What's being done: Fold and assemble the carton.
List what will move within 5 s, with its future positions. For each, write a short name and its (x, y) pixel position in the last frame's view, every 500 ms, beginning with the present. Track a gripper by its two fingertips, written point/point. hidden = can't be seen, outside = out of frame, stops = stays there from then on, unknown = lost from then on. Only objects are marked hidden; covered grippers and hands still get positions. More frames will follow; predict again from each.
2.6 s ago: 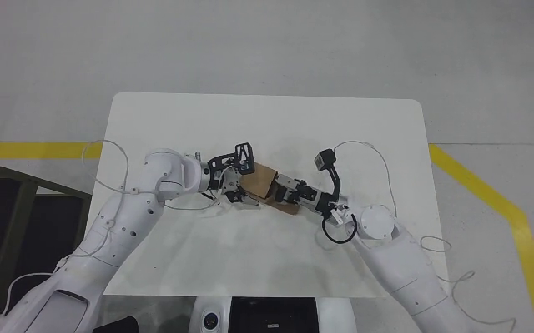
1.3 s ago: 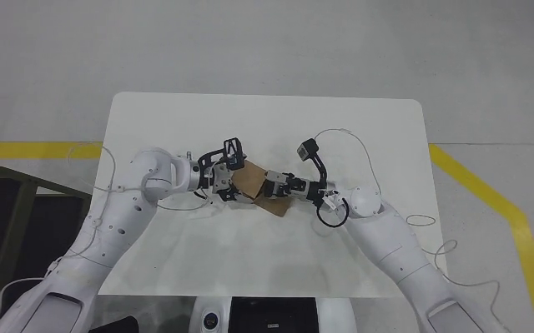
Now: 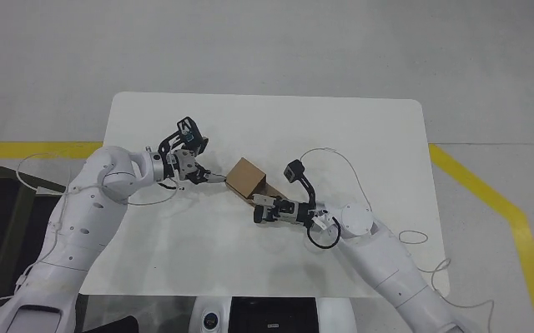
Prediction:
robot's left gripper: (207, 142)/(225, 181) (203, 139)/(226, 173) (210, 151)/(227, 190) (214, 146)/(230, 190) (228, 148)/(239, 198) (223, 144)/(235, 194) (231, 153)/(238, 202) (240, 148)/(246, 197) (244, 149)/(249, 198) (245, 150)/(249, 199) (239, 146)/(249, 193)
robot's right gripper: (254, 198)/(251, 211) (257, 194)/(253, 205) (267, 180)/(264, 190) (273, 181)/(268, 191) (279, 180)/(273, 190) (279, 177)/(271, 188) (280, 176)/(272, 188) (282, 176)/(274, 188) (274, 173)/(267, 186) (275, 168)/(267, 181) (280, 167)/(271, 183)

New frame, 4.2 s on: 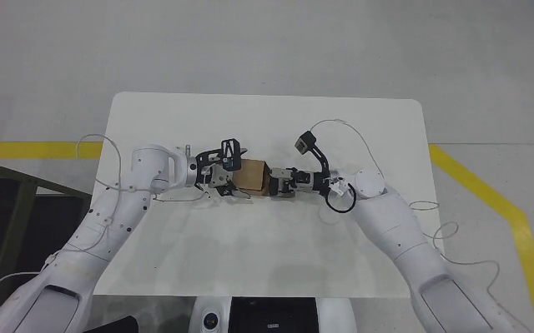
robot's right gripper: (272, 172)/(266, 184) (276, 168)/(267, 183) (284, 166)/(275, 181) (273, 164)/(266, 179) (263, 164)/(256, 181) (254, 163)/(249, 181) (269, 159)/(265, 175) (296, 165)/(292, 179) (296, 176)/(294, 189) (288, 175)/(285, 188) (293, 163)/(278, 178)

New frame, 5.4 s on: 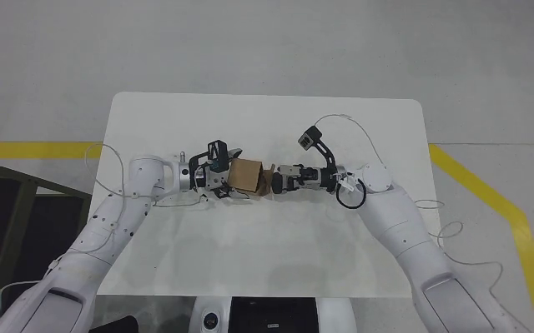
robot's left gripper: (241, 151)/(248, 199) (241, 151)/(248, 199) (241, 151)/(248, 199) (240, 151)/(247, 200) (240, 152)/(247, 201) (240, 153)/(246, 201) (240, 153)/(246, 201) (241, 153)/(247, 201) (242, 153)/(247, 202) (241, 153)/(247, 202) (223, 142)/(234, 191)
robot's right gripper: (281, 169)/(269, 182) (266, 171)/(259, 184) (262, 171)/(260, 182) (258, 173)/(259, 181) (258, 176)/(260, 181) (261, 179)/(262, 182) (263, 180)/(265, 182) (259, 179)/(260, 180) (254, 177)/(258, 180) (260, 176)/(263, 179) (283, 169)/(282, 171)

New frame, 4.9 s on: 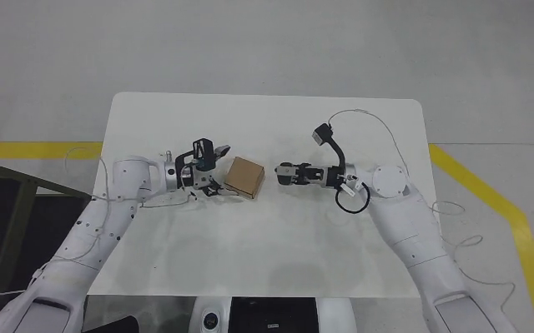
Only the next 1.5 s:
robot's left gripper: (229, 147)/(238, 196) (192, 118)/(211, 164) (165, 96)/(193, 135) (152, 83)/(185, 122)
robot's right gripper: (276, 170)/(277, 173) (312, 174)/(307, 164) (344, 150)/(349, 128) (361, 121)/(381, 103)

